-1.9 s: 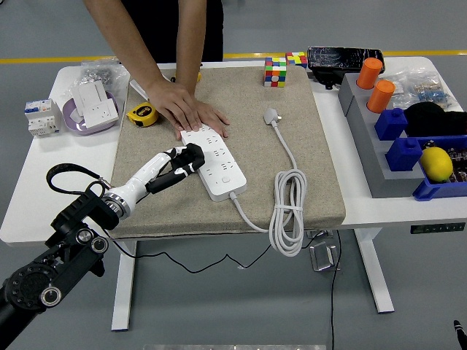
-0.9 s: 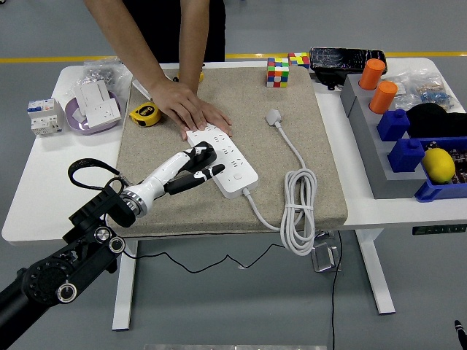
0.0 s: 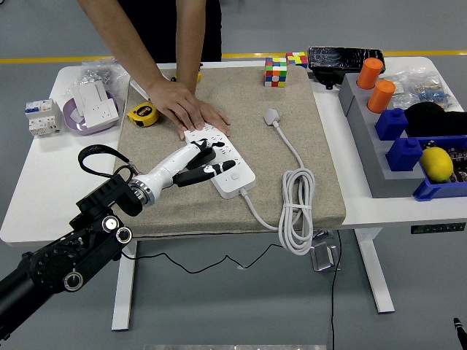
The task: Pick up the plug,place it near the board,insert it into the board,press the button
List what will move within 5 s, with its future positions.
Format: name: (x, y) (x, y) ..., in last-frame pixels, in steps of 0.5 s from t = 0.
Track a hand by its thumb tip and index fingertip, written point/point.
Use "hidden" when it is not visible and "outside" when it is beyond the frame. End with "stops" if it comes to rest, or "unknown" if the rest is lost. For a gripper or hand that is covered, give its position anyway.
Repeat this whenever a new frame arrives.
left robot hand: (234, 163)/(223, 144) (239, 164)/(228, 144) (242, 163)/(231, 143) (241, 166)/(230, 145) (245, 156)/(234, 134) (236, 138)/(223, 101) (204, 177)/(201, 135) (205, 199)/(216, 166) (216, 206)/(235, 179) (215, 201)/(234, 175) (213, 201)/(233, 176)

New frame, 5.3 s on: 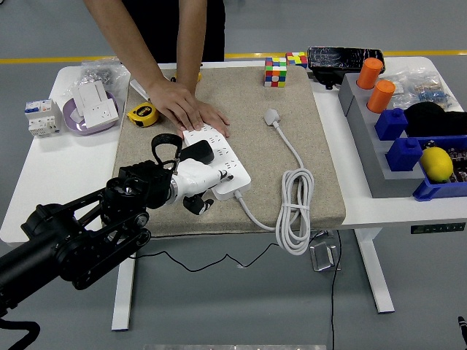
left robot hand: (212, 201)/(232, 177) (210, 204)/(232, 179) (210, 205)/(232, 180) (218, 187)/(236, 168) (234, 144)/(239, 128) (203, 86)/(206, 74) (165, 53)/(170, 42) (199, 107)/(197, 71) (213, 175)/(230, 136) (209, 192)/(231, 168) (206, 200)/(227, 176)

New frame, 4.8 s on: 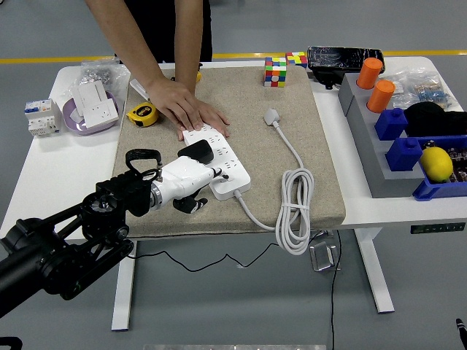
left robot hand: (206, 201)/(227, 177) (207, 198)/(228, 174) (209, 202)/(231, 178) (208, 204)/(231, 178) (207, 203)/(231, 176) (208, 194)/(231, 166) (214, 133)/(225, 99) (190, 106)/(179, 81) (191, 109)/(173, 71) (195, 140)/(183, 96) (202, 164)/(198, 126)

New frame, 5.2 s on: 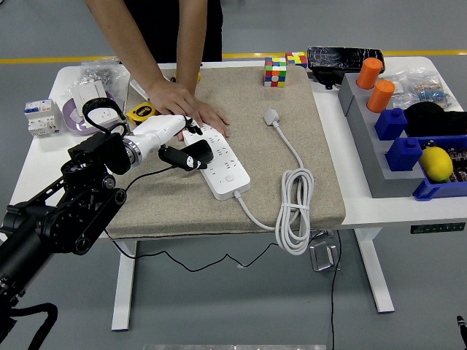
black power adapter plug: (196, 155) (196, 155) (196, 155) (196, 155) (196, 155) (196, 155) (196, 155) (196, 155) (196, 155) (196, 155) (195, 144)
left robot hand: (205, 166)/(201, 133) (201, 164)/(197, 128) (204, 169)/(196, 131) (204, 171)/(196, 135) (208, 170)/(197, 139) (208, 166)/(195, 140) (205, 168)/(194, 142) (204, 165)/(194, 142) (204, 166)/(195, 143) (204, 166)/(195, 142) (202, 154)/(194, 131)

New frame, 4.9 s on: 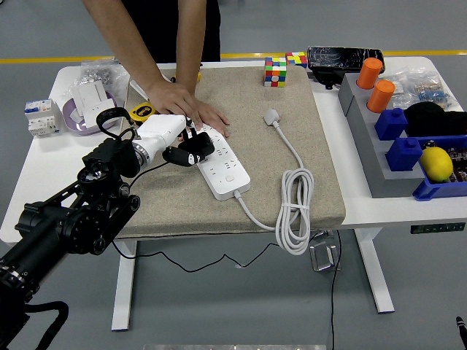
black power adapter plug: (196, 147) (191, 129) (158, 144) (151, 157) (153, 163) (153, 168) (152, 174) stops
left robot hand: (204, 157)/(195, 135) (197, 141)/(188, 116) (165, 155)/(154, 132) (158, 168)/(147, 146) (159, 174)/(148, 152) (160, 179)/(150, 156) (152, 164)/(141, 142) (100, 88)/(90, 71) (17, 115)/(36, 81) (0, 123)/(6, 94) (0, 131)/(1, 106)
right robot hand: (466, 348)/(459, 318) (466, 348)/(459, 319) (466, 348)/(460, 322) (466, 348)/(460, 322) (466, 348)/(460, 322) (466, 348)/(459, 321) (466, 348)/(459, 323) (466, 348)/(459, 323) (466, 346)/(458, 315) (461, 343)/(458, 304) (462, 342)/(459, 302)
human hand on the left: (191, 105)/(201, 126) (190, 104)/(201, 125) (184, 90)/(192, 109) (110, 20)/(103, 19) (110, 11)/(107, 9) (102, 38)/(98, 44) (110, 51)/(105, 58) (117, 51)/(111, 56) (139, 38)/(136, 43) (137, 40)/(135, 45) outside
human hand on the right: (180, 139)/(228, 136) (180, 139)/(228, 136) (180, 139)/(228, 136) (180, 138)/(228, 136) (177, 131)/(228, 136) (202, 71)/(241, 82) (212, 29)/(218, 28) (225, 47)/(229, 50) (239, 58)/(248, 62) (229, 59)/(237, 64) (171, 125)/(190, 147)

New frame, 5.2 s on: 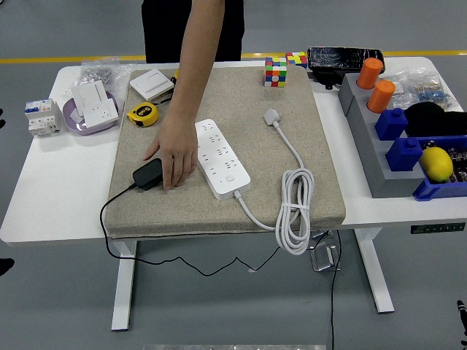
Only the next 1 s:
human hand on the right: (144, 158)/(168, 189) (153, 156)/(158, 182) (160, 131)/(180, 157)

